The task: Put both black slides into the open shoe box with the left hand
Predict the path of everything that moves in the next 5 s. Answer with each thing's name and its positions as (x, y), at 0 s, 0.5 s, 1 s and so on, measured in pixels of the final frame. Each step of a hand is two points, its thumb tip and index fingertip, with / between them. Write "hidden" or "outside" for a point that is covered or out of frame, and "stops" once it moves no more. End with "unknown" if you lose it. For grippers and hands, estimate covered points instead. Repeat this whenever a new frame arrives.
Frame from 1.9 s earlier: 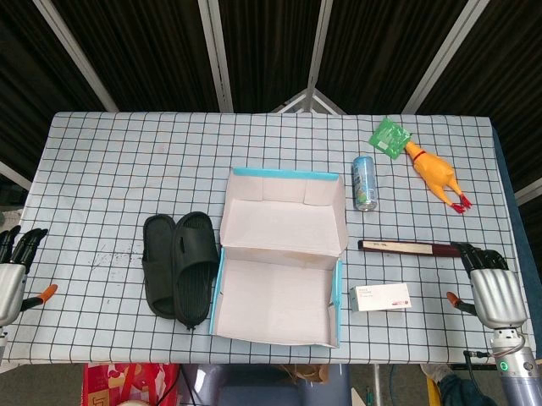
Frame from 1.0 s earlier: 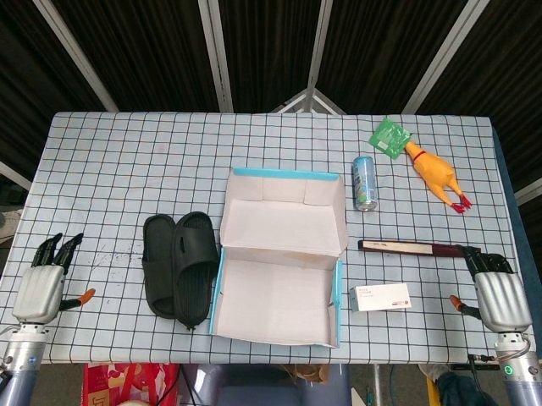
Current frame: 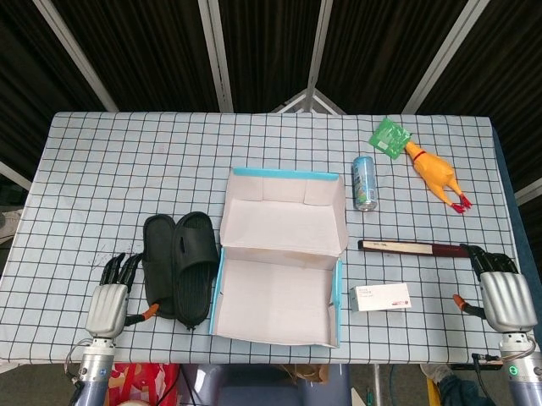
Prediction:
black slide sandal: (162, 266) (162, 266) (162, 266) (162, 266) (163, 262) (163, 261) (163, 260) (163, 260) (161, 260) (148, 256) (118, 243)
left robot hand: (158, 305)/(141, 255) (158, 300)/(132, 253) (162, 301)/(139, 253) (159, 299)/(136, 251) (158, 294)/(134, 247) (158, 292)/(134, 244) (163, 288)/(146, 240) (166, 292)/(151, 244) (163, 293)/(150, 244) (150, 291)/(138, 241) (124, 282)/(113, 236)

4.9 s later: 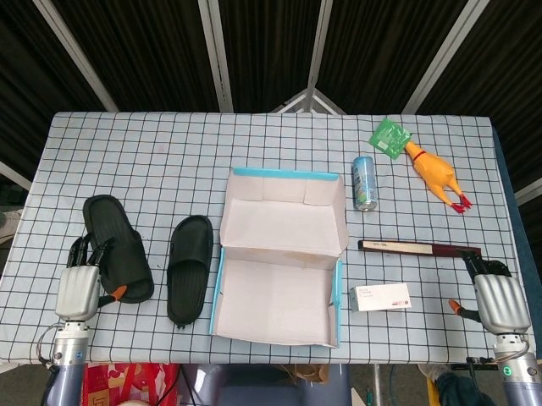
black slide sandal: (119, 250) (114, 215) (182, 210) (254, 233) (282, 254) (279, 263) (276, 263) (283, 264) (287, 265) (284, 265) (281, 264)
left robot hand: (125, 287)/(113, 239) (117, 262)/(113, 223) (173, 245)/(194, 218) (218, 254)/(272, 241) (232, 268)/(295, 260) (231, 273)/(290, 266) (232, 270)/(290, 266) (238, 268)/(296, 267) (242, 269)/(299, 268) (241, 269)/(297, 267) (239, 267)/(291, 262)

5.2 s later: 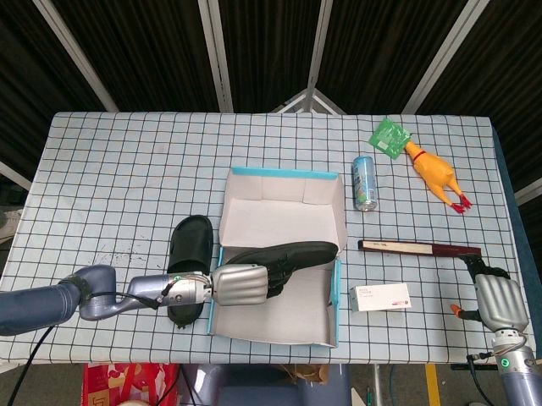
left robot hand: (239, 266)/(288, 259) (241, 271)/(291, 265) (243, 274)/(290, 270) (241, 274)/(288, 270) (241, 269)/(287, 264) (239, 263)/(286, 257) (236, 261)/(288, 253) (212, 254)/(263, 246) (160, 263)/(185, 216) (158, 259)/(163, 207) (175, 258)/(176, 226)

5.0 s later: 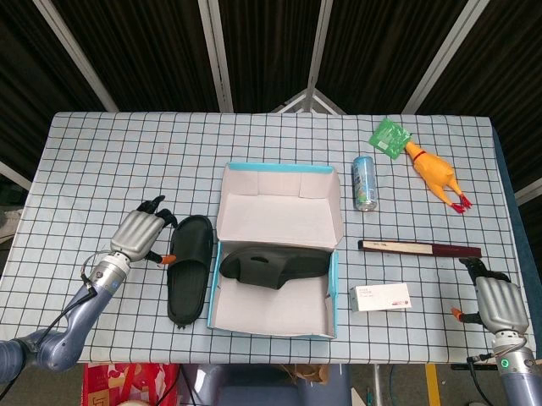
left robot hand: (175, 258)/(176, 226) (179, 263)/(184, 225) (183, 264)/(187, 227) (189, 261)/(190, 227) (194, 258)/(191, 228) (189, 254)/(190, 225) (191, 254)/(192, 226) (194, 255)/(195, 228) (193, 259)/(196, 230) (194, 259)/(197, 233) (191, 261)/(197, 235)

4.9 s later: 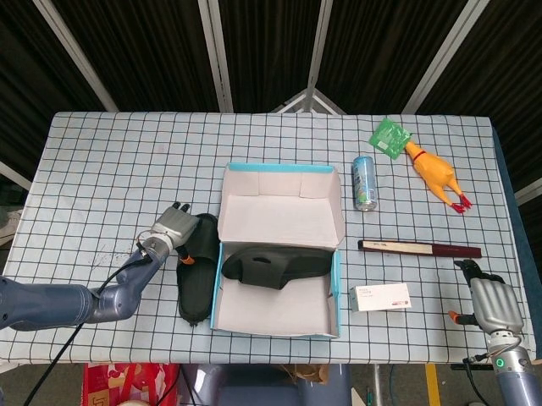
black slide sandal: (198, 267) (189, 266) (175, 258) (161, 218) (206, 207) (234, 237) (257, 256) (274, 270) (275, 281) (277, 290) (278, 295)
left robot hand: (193, 261)/(197, 235) (183, 257)/(195, 235) (169, 250)/(184, 226) (155, 218)/(178, 185) (188, 217)/(248, 189) (218, 244)/(279, 236) (247, 263)/(307, 255) (268, 276)/(324, 267) (272, 287)/(327, 279) (276, 296)/(330, 289) (277, 302)/(330, 294)

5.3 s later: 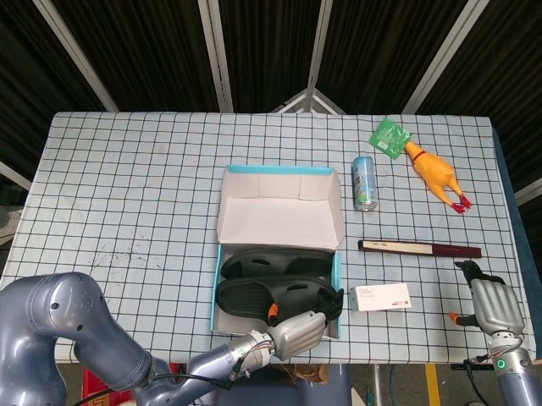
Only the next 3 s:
left robot hand: (274, 305)/(328, 297) (272, 309)/(324, 300) (270, 309)/(323, 300) (272, 306)/(329, 297) (263, 302)/(327, 284) (142, 279)/(167, 227) (52, 283)/(38, 224)

